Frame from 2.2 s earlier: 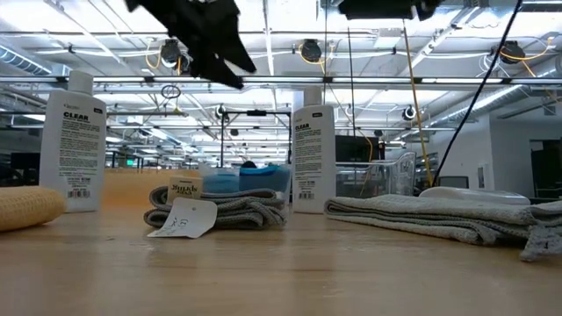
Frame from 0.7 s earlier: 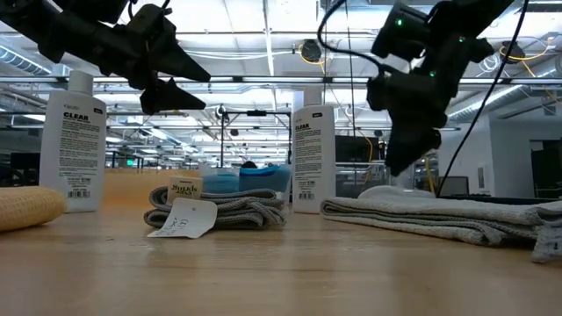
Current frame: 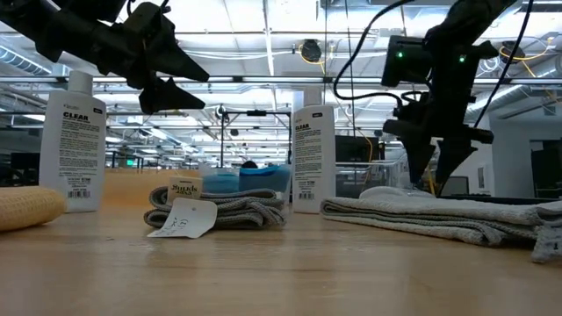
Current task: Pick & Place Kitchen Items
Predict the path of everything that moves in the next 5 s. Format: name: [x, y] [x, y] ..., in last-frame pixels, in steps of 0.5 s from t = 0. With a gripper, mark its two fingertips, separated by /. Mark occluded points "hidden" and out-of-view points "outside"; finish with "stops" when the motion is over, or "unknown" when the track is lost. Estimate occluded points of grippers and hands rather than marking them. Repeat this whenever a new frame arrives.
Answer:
white plastic bottle: [398, 196] [398, 194] [398, 194] [400, 196] [398, 196] [392, 196] [386, 196] [380, 196] [377, 196] [369, 186] [354, 139]
large folded gray towel: [457, 221] [456, 221] [453, 221] [451, 221] [450, 221] [446, 221] [441, 221] [437, 221] [434, 221] [430, 220] [428, 220]
robot's right gripper: [418, 171]/[440, 170] [411, 183]/[435, 183] [394, 187]/[410, 188] [420, 161]/[417, 160] [450, 186]/[443, 184] [444, 194]/[435, 190] [426, 187]/[419, 182] [418, 186]/[404, 178] [428, 201]/[414, 197] [426, 197]/[419, 196] [415, 150]/[408, 150]

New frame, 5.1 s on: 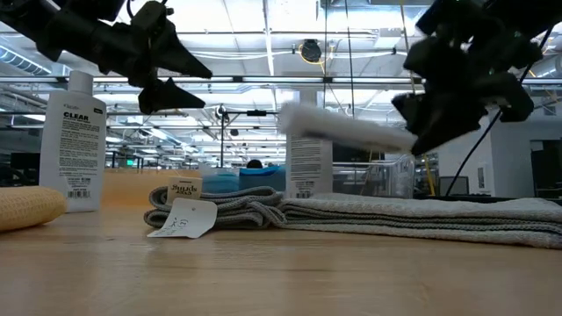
white plastic bottle: [351, 130] [307, 57] [282, 83] [280, 71] [278, 59] hidden hidden hidden hidden hidden hidden
robot's left gripper: [206, 103]/[211, 75] [210, 86]/[215, 39] [239, 79]/[241, 27] [256, 67]/[256, 23] [255, 64]/[256, 47] outside outside outside outside outside outside
robot's right gripper: [405, 136]/[398, 135] [361, 90]/[359, 85] [343, 105]/[342, 98] [342, 94]/[343, 87] [343, 85]/[344, 76] [343, 40]/[350, 39] [300, 5]/[300, 24] outside outside outside outside

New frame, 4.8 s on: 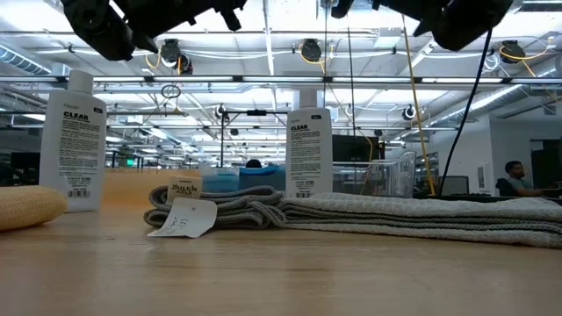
white plastic bottle: hidden hidden [273, 7] [302, 46] [293, 83] [282, 105] [283, 105] [283, 105] [284, 105] [285, 107] [259, 64]
robot's left gripper: outside outside [286, 44]/[278, 7] [275, 68]/[264, 27] [263, 69]/[255, 33] [262, 46]/[252, 9] [283, 42]/[274, 2] [289, 42]/[284, 4] [293, 43]/[290, 21] [300, 38]/[299, 24] [260, 10]/outside
robot's right gripper: outside outside outside [305, 47]/[304, 53] [285, 85]/[284, 89] [284, 98]/[283, 102] [283, 98]/[282, 102] [283, 98]/[282, 101] [283, 98]/[282, 102] [284, 99]/[283, 103] [262, 72]/[264, 83]

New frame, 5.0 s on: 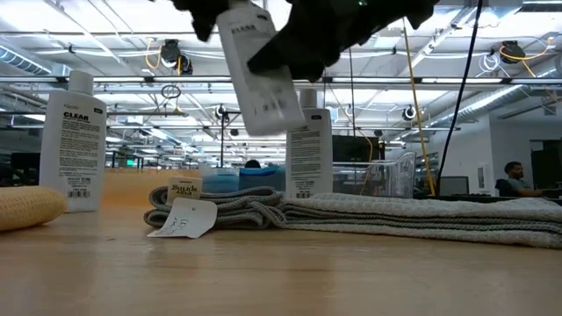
white plastic bottle: [259, 64] [215, 39] [175, 54] [153, 94] [146, 133] [147, 149] [146, 155] stops
robot's left gripper: [260, 10]/outside outside [171, 9]/[175, 4] [160, 57]/[166, 55] [150, 110]/[157, 108] [151, 121]/[159, 120] [149, 139]/[158, 139] [147, 128]/[159, 126] [150, 87]/[166, 76] [166, 64]/[170, 42] [180, 58]/[175, 35]
robot's right gripper: [262, 72]/[264, 83] [249, 59]/[257, 71] [248, 55]/[256, 70] [246, 52]/[255, 66] [246, 52]/[255, 66] [246, 51]/[255, 66] [246, 51]/[255, 66] [246, 52]/[254, 64] [301, 29]/[306, 34] [354, 88]/[358, 87] [357, 159]/[361, 156]

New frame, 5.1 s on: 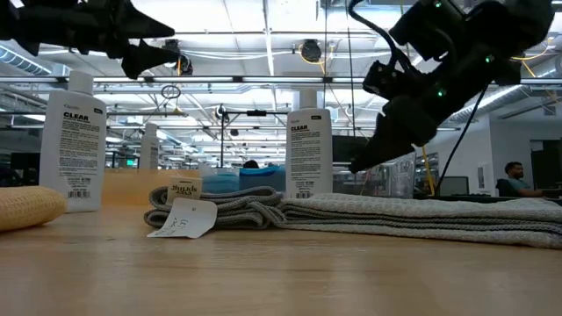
white plastic bottle: [309, 155] [309, 155] [304, 155] [298, 151] [287, 136] [277, 120] [268, 107] [268, 109] [266, 107] [233, 97] [167, 93]
robot's left gripper: [179, 55]/[174, 32] [178, 56]/[173, 32] [178, 57]/[173, 33] [178, 58]/[173, 34] [183, 66]/[178, 36] [214, 46]/[203, 13] [261, 52]/[252, 27] [274, 53]/[269, 29] [273, 47]/[270, 37] [245, 38]/[245, 30] [165, 47]/[172, 45]
robot's right gripper: [353, 159]/[357, 158] [345, 193]/[349, 190] [316, 210]/[322, 204] [306, 198]/[310, 194] [305, 178]/[307, 176] [278, 141]/[279, 142] [278, 152]/[279, 153] [280, 156]/[281, 156] [280, 156]/[281, 156] [273, 146]/[280, 149] [270, 143]/[280, 149]

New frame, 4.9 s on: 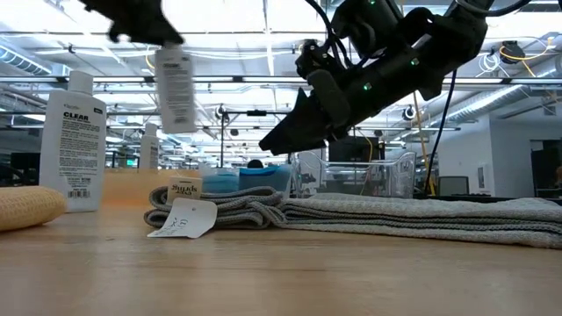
white plastic bottle: [175, 87] [134, 116] [113, 137] [107, 149] stops
robot's left gripper: [179, 43]/[185, 40] [134, 72]/[143, 71] [115, 106]/[125, 106] [105, 124]/[119, 124] [105, 123]/[120, 123] [113, 118]/[134, 115] [113, 105]/[133, 101] [132, 103]/[148, 94] [155, 73]/[157, 51] [153, 7]/outside outside

